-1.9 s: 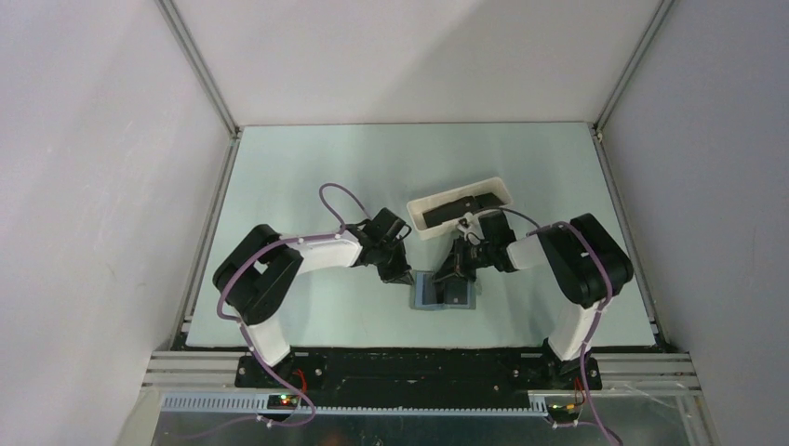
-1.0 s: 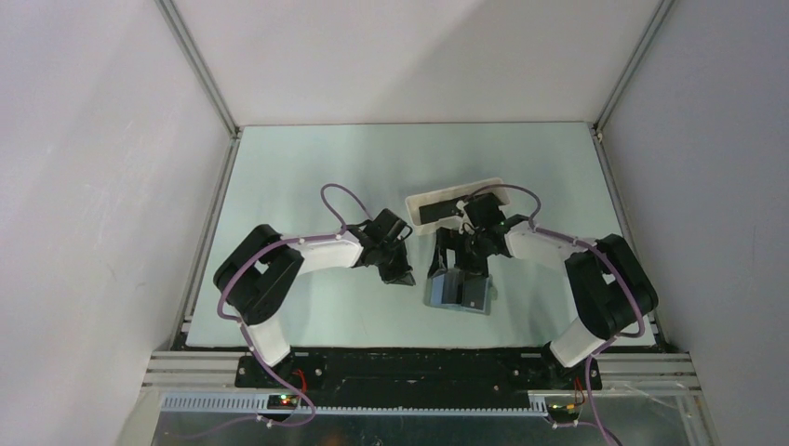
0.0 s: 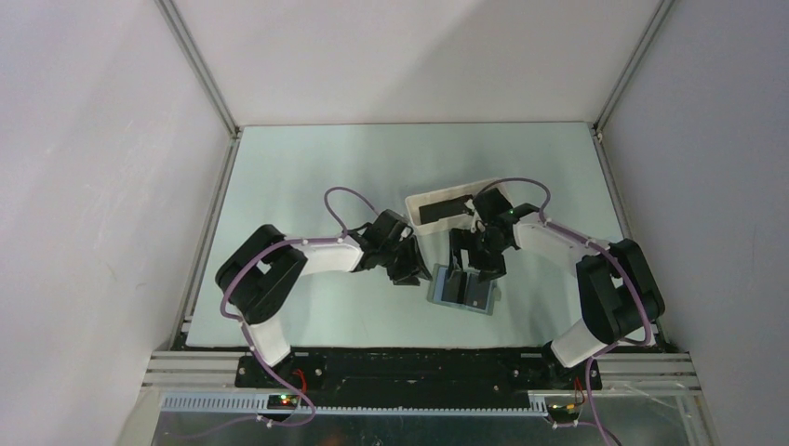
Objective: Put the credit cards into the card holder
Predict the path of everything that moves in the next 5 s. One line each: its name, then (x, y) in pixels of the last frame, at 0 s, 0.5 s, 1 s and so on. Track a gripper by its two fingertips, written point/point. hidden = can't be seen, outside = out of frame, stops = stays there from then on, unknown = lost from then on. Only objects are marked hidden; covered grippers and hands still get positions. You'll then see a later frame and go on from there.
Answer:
green card holder: (462, 290) (455, 290) (451, 290) (452, 290) (453, 289) (455, 289) (456, 287) (457, 281) (457, 276) (452, 275) (449, 275)
robot's left gripper: (420, 282)/(431, 278) (422, 282)/(432, 278) (416, 284)/(425, 279) (415, 289)/(427, 282) (424, 287)/(434, 280) (430, 285)/(436, 281) (433, 283)/(433, 283) (427, 276)/(427, 276) (445, 263)/(445, 263) (459, 270)/(459, 270) (463, 275)/(463, 275)
robot's right gripper: (448, 279)/(477, 281) (430, 278)/(453, 285) (425, 275)/(450, 282) (443, 280)/(460, 284) (446, 291)/(448, 291) (444, 290)/(446, 291) (438, 283)/(449, 288) (453, 274)/(471, 279) (464, 281)/(475, 284) (458, 279)/(468, 283) (471, 272)/(487, 278)

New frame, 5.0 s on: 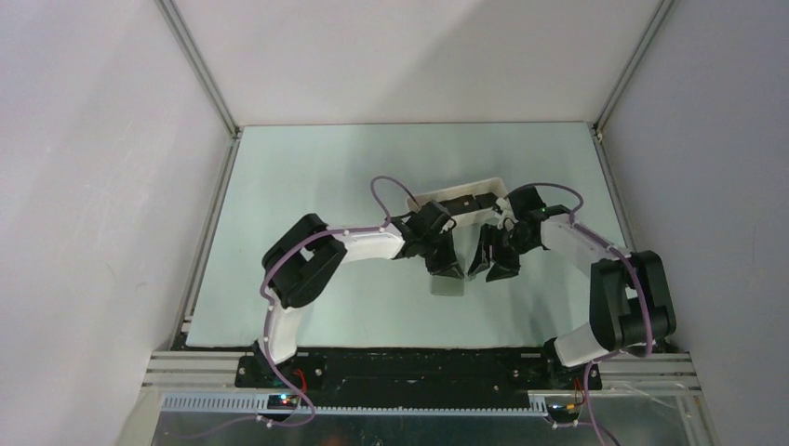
robot's left gripper: (462, 275)/(462, 275) (458, 275)/(472, 269) (445, 273)/(450, 271) (448, 279)/(448, 279) (448, 279)/(448, 279) (449, 279)/(449, 279) (445, 273)/(449, 271) (448, 268)/(455, 266) (449, 269)/(456, 266) stops
robot's right gripper: (470, 273)/(485, 279) (474, 269)/(489, 275) (471, 267)/(482, 273) (463, 271)/(474, 274) (465, 274)/(466, 274) (448, 271)/(461, 275) (451, 265)/(457, 267) (453, 260)/(458, 262) (470, 255)/(470, 255) (467, 274)/(467, 274) (459, 275)/(459, 275)

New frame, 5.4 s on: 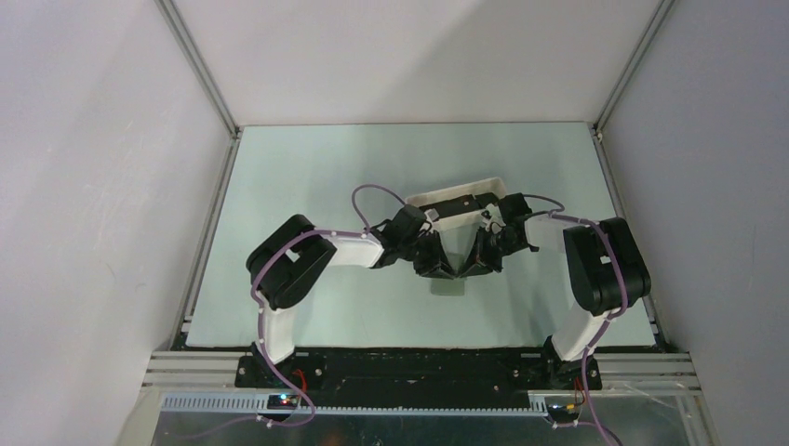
robot's left gripper: (455, 276)/(456, 275) (454, 273)/(454, 273) (452, 272)/(452, 272) (451, 275)/(451, 275) (450, 275)/(450, 275) (450, 275)/(450, 275) (450, 275)/(450, 275) (449, 276)/(449, 276) (447, 276)/(448, 276) (413, 232)/(437, 224) (294, 227)/(321, 214)
robot's right gripper: (459, 274)/(459, 274) (457, 267)/(465, 272) (461, 268)/(475, 276) (455, 273)/(465, 280) (453, 276)/(462, 281) (452, 272)/(466, 279) (455, 273)/(466, 277) (453, 273)/(462, 276) (449, 270)/(465, 273) (475, 230)/(503, 240) (512, 239)/(546, 245)

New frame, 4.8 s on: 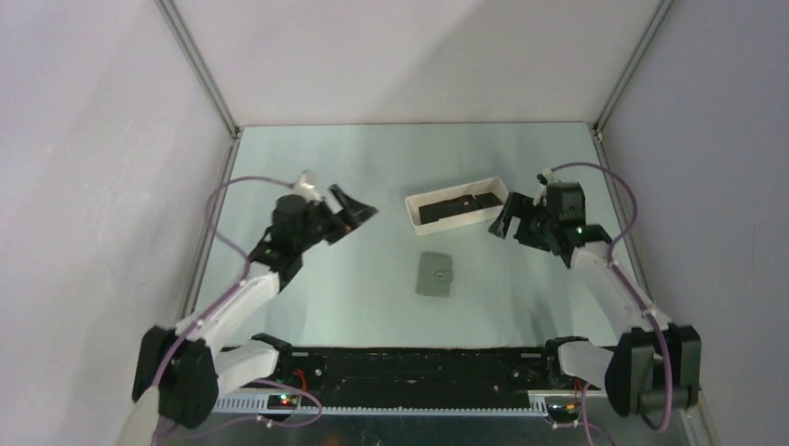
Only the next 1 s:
robot's left gripper: (356, 223)/(376, 210) (267, 232)/(299, 221) (245, 230)/(278, 218)
robot's right gripper: (490, 229)/(520, 238) (518, 244)/(552, 248) (517, 220)/(550, 222)

